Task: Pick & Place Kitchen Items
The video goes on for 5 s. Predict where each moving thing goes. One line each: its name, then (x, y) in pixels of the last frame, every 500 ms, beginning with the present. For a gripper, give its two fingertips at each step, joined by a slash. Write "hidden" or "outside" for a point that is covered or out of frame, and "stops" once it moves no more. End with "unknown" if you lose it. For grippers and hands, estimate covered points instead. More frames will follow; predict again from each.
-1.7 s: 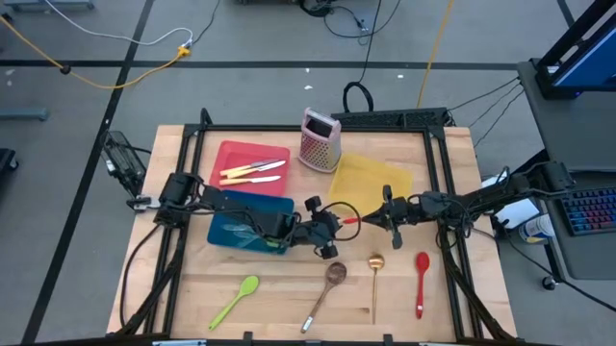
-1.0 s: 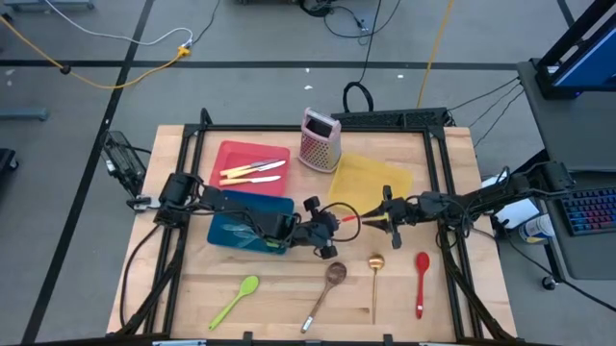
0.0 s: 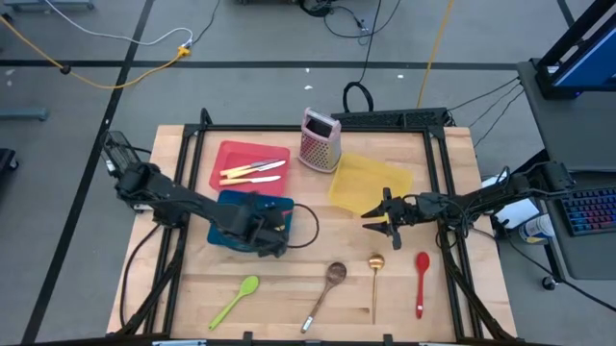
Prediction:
red-handled fork: (270, 218) (264, 220) (258, 222) (255, 224) hidden hidden hidden hidden (254, 224) stops
gold metal spoon: (375, 284) (375, 284) (375, 284) (375, 284) (375, 284) (375, 284) (376, 285) (376, 286) (376, 286) (376, 290) (361, 275)
robot's left gripper: (268, 219)/(268, 219) (253, 226)/(253, 226) (253, 225)/(254, 226) (253, 218)/(255, 225) (260, 218)/(263, 224) (285, 218)/(288, 224) (313, 223)/(316, 229) stops
robot's right gripper: (362, 224)/(361, 217) (362, 225)/(361, 217) (362, 224)/(361, 217) (362, 225)/(361, 217) (368, 244)/(365, 237) (370, 252)/(368, 245) (377, 257)/(376, 250) (377, 260)/(377, 253) (376, 262)/(376, 259) (375, 262)/(375, 262) (365, 252)/(365, 251)

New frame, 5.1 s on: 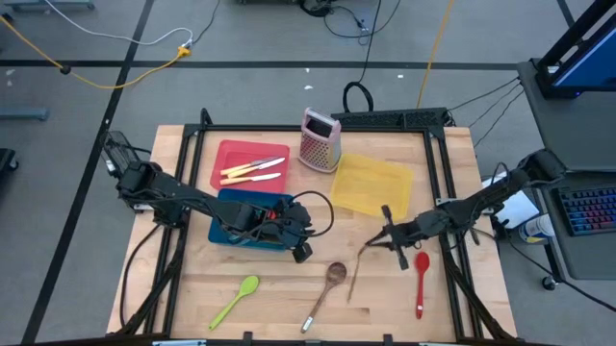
gold metal spoon: (357, 271) (366, 213) (372, 172) (368, 185) stops
robot's left gripper: (313, 225)/(315, 231) (313, 225)/(315, 231) (314, 225)/(316, 231) (320, 225)/(323, 231) (326, 225)/(328, 231) (326, 225)/(329, 231) (326, 225)/(329, 231) (328, 222)/(330, 228) (324, 243)/(325, 249) stops
robot's right gripper: (365, 245)/(365, 245) (385, 180)/(385, 180) (400, 172)/(400, 172) (392, 179)/(393, 179) (388, 184)/(392, 181) (379, 192)/(386, 184) (369, 218)/(370, 207) (358, 246)/(357, 235) (341, 270)/(341, 261) (339, 267)/(341, 259) (336, 273)/(335, 270)

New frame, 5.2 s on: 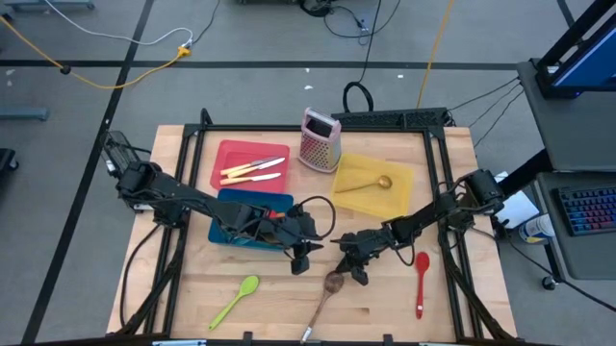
wooden spoon: (323, 302) (329, 280) (338, 245) (366, 188) (376, 186) (374, 195) stops
robot's left gripper: (323, 240)/(324, 247) (323, 240)/(324, 247) (323, 240)/(324, 247) (323, 237)/(324, 243) (324, 234)/(325, 241) (324, 232)/(325, 238) (324, 233)/(325, 239) (320, 244)/(321, 251) (318, 250)/(319, 257) (324, 249)/(324, 257) (306, 259)/(308, 264)
robot's right gripper: (336, 272)/(336, 271) (334, 266)/(334, 266) (352, 219)/(352, 219) (405, 163)/(405, 163) (406, 177)/(406, 177) (399, 186)/(402, 184) (378, 190)/(382, 184) (374, 203)/(377, 196) (373, 214)/(374, 206) stops

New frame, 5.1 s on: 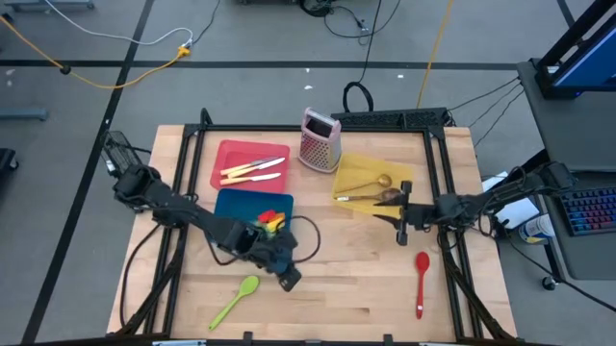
green spoon: (237, 299) (237, 299) (237, 299) (240, 298) (255, 289) (303, 251) (340, 209) (352, 191) (354, 190) stops
robot's left gripper: (296, 267)/(299, 272) (238, 299)/(243, 303) (234, 298)/(238, 303) (239, 298)/(240, 299) (257, 290)/(259, 291) (312, 251)/(313, 253) (356, 201)/(357, 203) (366, 184)/(367, 187) (359, 184)/(360, 186) stops
robot's right gripper: (374, 214)/(375, 206) (374, 215)/(375, 206) (374, 216)/(374, 207) (374, 216)/(374, 207) (374, 216)/(374, 207) (374, 216)/(374, 208) (376, 229)/(375, 220) (375, 203)/(377, 194) (380, 188)/(384, 181) (380, 188)/(384, 181) (376, 197)/(379, 189)

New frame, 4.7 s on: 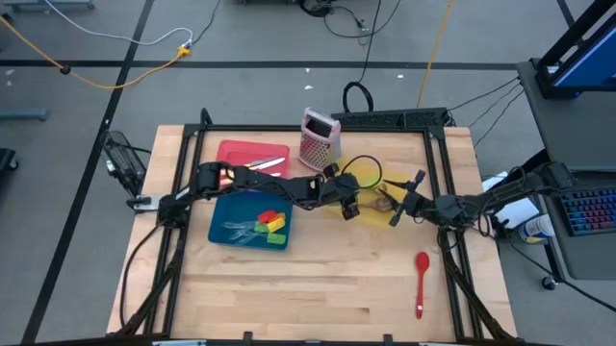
robot's left gripper: (355, 183)/(359, 191) (348, 182)/(351, 190) (314, 187)/(318, 194) (310, 185)/(313, 192) (327, 186)/(331, 193) (338, 185)/(343, 192) stops
robot's right gripper: (380, 188)/(384, 181) (374, 206)/(376, 198) (390, 260)/(384, 252) (402, 276)/(395, 269) (425, 288)/(418, 284) (427, 286)/(420, 281) (426, 287)/(419, 283) (422, 289)/(415, 285) (408, 279)/(402, 274) (403, 294)/(397, 289) (399, 286)/(399, 282)

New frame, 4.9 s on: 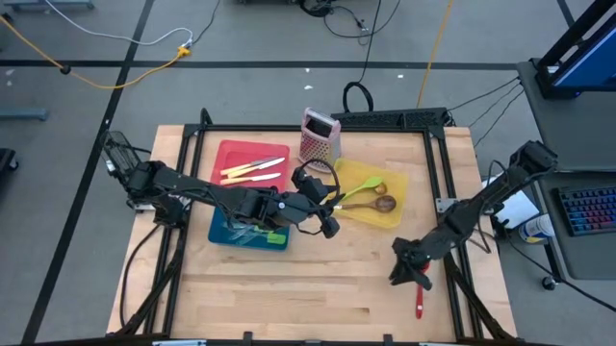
red spoon: (421, 282) (421, 282) (419, 282) (416, 281) (414, 280) (410, 277) (404, 272) (398, 265) (381, 258) (376, 196) (370, 191)
robot's left gripper: (341, 186)/(345, 193) (341, 186)/(345, 193) (341, 186)/(345, 193) (341, 186)/(345, 193) (341, 186)/(345, 193) (341, 186)/(345, 193) (341, 186)/(345, 193) (341, 186)/(345, 193) (334, 188)/(338, 196) (327, 190)/(331, 197) (328, 188)/(332, 195)
robot's right gripper: (391, 285)/(389, 281) (413, 291)/(415, 289) (425, 285)/(428, 284) (419, 283)/(424, 280) (415, 281)/(421, 278) (409, 276)/(415, 273) (401, 260)/(402, 259) (397, 254)/(397, 253) (379, 259)/(379, 258) (369, 195)/(370, 193) (366, 187)/(366, 186)

